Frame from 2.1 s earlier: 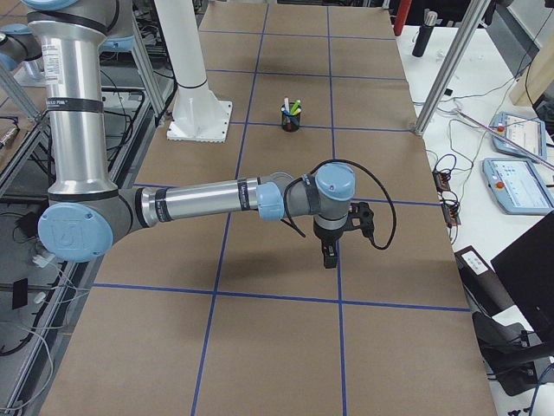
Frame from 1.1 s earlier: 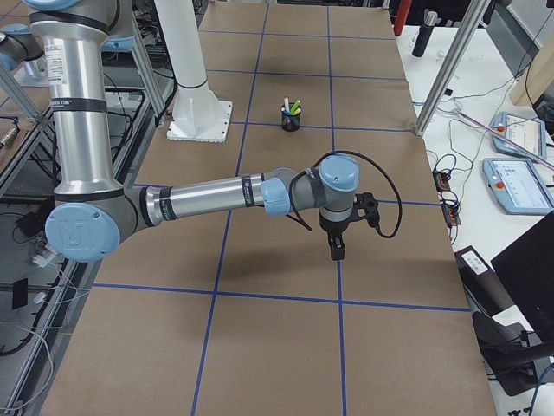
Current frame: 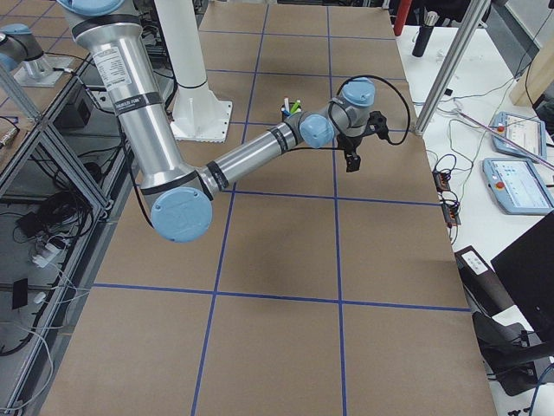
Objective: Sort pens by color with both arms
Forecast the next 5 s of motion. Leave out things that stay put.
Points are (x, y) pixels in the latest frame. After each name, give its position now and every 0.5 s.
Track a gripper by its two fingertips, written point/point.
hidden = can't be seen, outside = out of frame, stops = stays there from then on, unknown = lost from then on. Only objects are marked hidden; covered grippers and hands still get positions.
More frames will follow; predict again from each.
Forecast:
robot's left gripper: outside outside/(334, 5) (336, 11)/(333, 16) (335, 14)/(332, 19) stops
robot's right gripper: (340, 148)/(349, 170) (331, 115)/(334, 136) (317, 102)/(315, 121) (298, 105)/(295, 121) (286, 104)/(284, 116) (282, 106)/(281, 115) stops

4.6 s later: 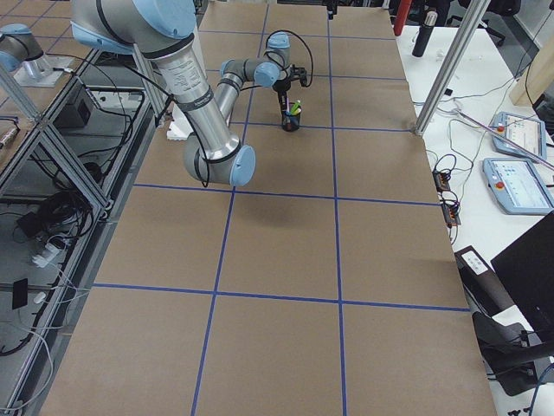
blue marker pen: (289, 118) (289, 117) (289, 117) (290, 113) (294, 102) (309, 98) (335, 107) (357, 116) (362, 128) (366, 140) (366, 146)
robot's right gripper: (283, 109)/(284, 114) (282, 110)/(283, 114) (282, 110)/(282, 113) (282, 106)/(282, 109) (282, 95)/(283, 97) (296, 85)/(296, 88) (320, 94)/(320, 97) (348, 115)/(349, 117) (360, 133)/(360, 135) (356, 138)/(356, 140) (355, 133)/(356, 142)

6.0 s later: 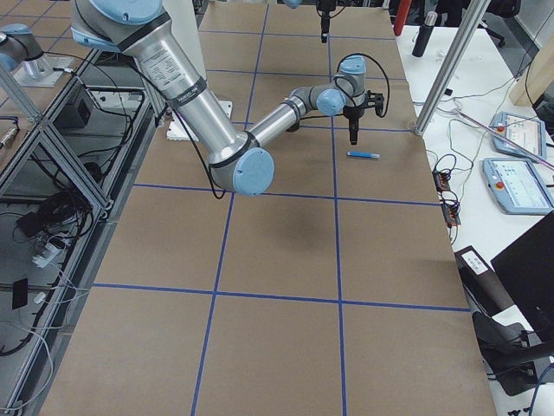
robot's left gripper: (323, 40)/(324, 44) (305, 64)/(306, 71) (299, 85)/(299, 93) (293, 94)/(292, 100) (285, 97)/(284, 101) (284, 99)/(283, 102) (283, 100)/(282, 102) (282, 100)/(282, 102) (281, 97)/(280, 98) (277, 86)/(276, 88) (280, 74)/(279, 75)
robot's right gripper: (354, 128)/(354, 144) (340, 136)/(341, 153) (331, 144)/(334, 160) stops

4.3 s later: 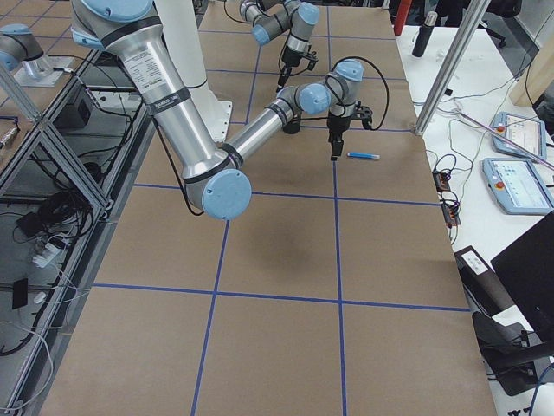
white marker with red cap: hidden (287, 83) hidden hidden hidden (370, 131) (369, 134) (366, 138) (363, 143) stops
robot's left gripper: (279, 92)/(278, 93) (278, 79)/(277, 80) (286, 73)/(286, 73) (312, 86)/(312, 87) (338, 105)/(339, 106) (355, 120)/(356, 122) (355, 131)/(355, 133) (351, 131)/(353, 137) (349, 127)/(352, 135) (339, 104)/(341, 113) (324, 65)/(322, 73)
robot's right gripper: (331, 143)/(333, 160) (331, 143)/(333, 160) (331, 142)/(334, 159) (332, 143)/(335, 160) (332, 149)/(336, 166) (331, 155)/(335, 173) (330, 157)/(334, 175) (330, 157)/(334, 175) (332, 154)/(335, 172) (334, 145)/(336, 163) (329, 122)/(328, 140)

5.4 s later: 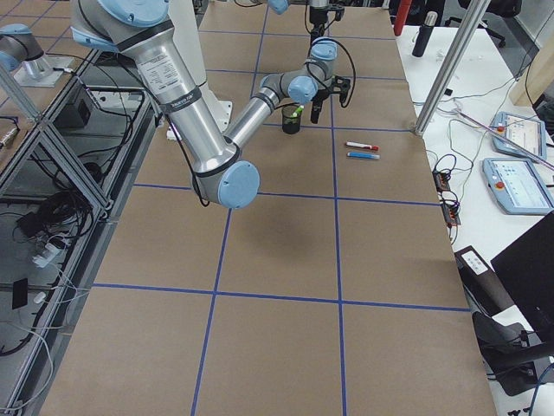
green highlighter pen: (293, 116) (293, 116) (293, 116) (293, 116) (293, 116) (293, 116) (293, 116) (293, 116) (293, 116) (291, 112) (302, 105)
robot's right gripper: (319, 105)/(315, 123) (310, 96)/(307, 113) (309, 93)/(306, 107) (306, 98)/(304, 107) (304, 101)/(304, 110) (303, 104)/(303, 112) (301, 106)/(301, 112) (300, 107)/(300, 112) (300, 107)/(300, 110) (299, 104)/(299, 107) (303, 87)/(303, 90)

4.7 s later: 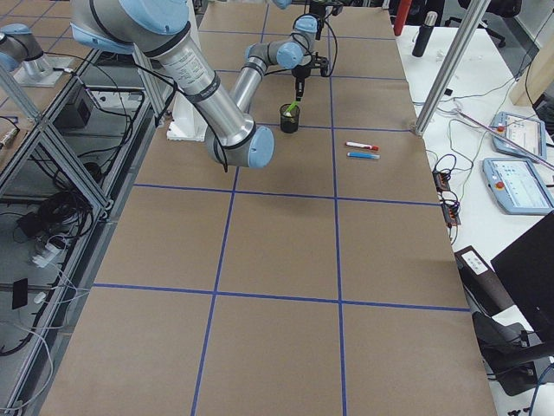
green highlighter pen: (290, 109) (311, 102) (332, 95) (361, 101) (372, 111) (378, 120) (368, 126) (358, 131) stops
robot's left gripper: (317, 41)/(311, 47) (317, 41)/(311, 47) (317, 41)/(311, 47) (317, 41)/(310, 47) (316, 41)/(309, 47) (315, 41)/(308, 47) (315, 41)/(308, 47) (315, 41)/(309, 47) (315, 42)/(309, 47) (313, 45)/(310, 51) (309, 62)/(312, 69)
robot's right gripper: (298, 98)/(298, 101) (311, 83)/(311, 86) (336, 82)/(336, 85) (362, 88)/(362, 91) (376, 99)/(376, 102) (375, 109)/(375, 111) (369, 111)/(368, 116) (368, 107)/(368, 114) (372, 104)/(371, 115) (363, 110)/(363, 125) (350, 122)/(350, 139)

